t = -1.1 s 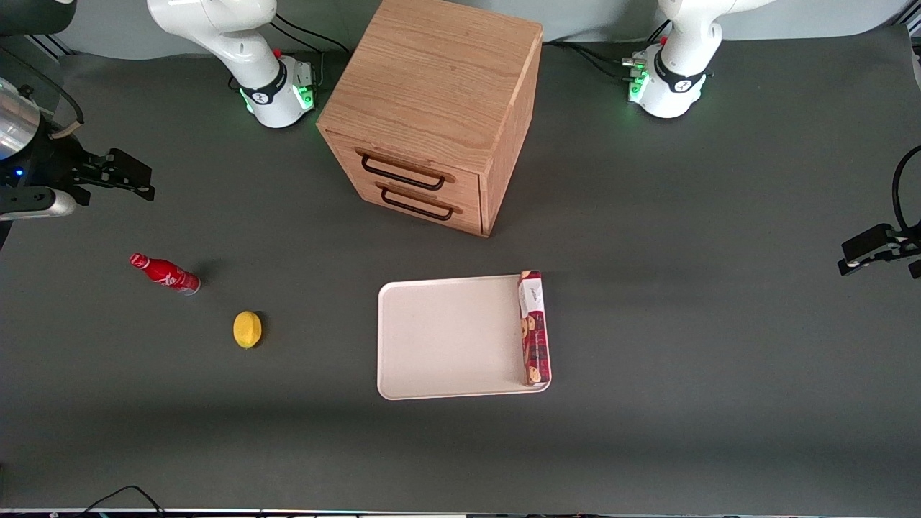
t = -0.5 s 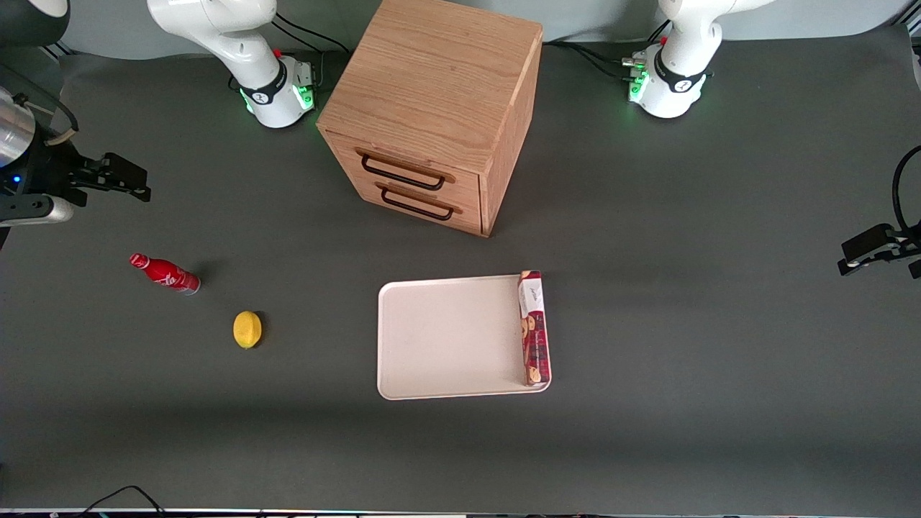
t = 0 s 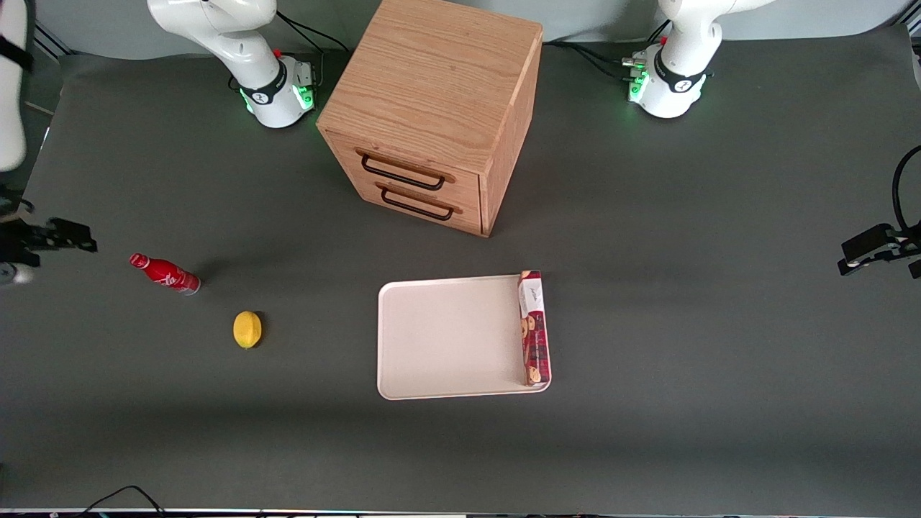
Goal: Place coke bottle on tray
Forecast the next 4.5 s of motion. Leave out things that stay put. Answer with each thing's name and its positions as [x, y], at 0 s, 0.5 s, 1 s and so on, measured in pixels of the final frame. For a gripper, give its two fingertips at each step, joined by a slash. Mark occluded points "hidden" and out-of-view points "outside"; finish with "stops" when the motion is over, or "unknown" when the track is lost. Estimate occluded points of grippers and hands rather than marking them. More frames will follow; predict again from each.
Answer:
red coke bottle: [167, 275] [166, 275] [151, 270] [136, 266] [124, 262] [245, 280] [366, 297] [379, 302] [387, 306] [394, 309]
left gripper: [96, 248]/[91, 233] [155, 267]/[157, 257] [133, 262]/[135, 249] [112, 256]/[112, 241] [94, 251]/[95, 234] [230, 268]/[234, 255] [365, 286]/[373, 276] [335, 259]/[344, 247] [301, 231]/[310, 216] [275, 210]/[283, 193]

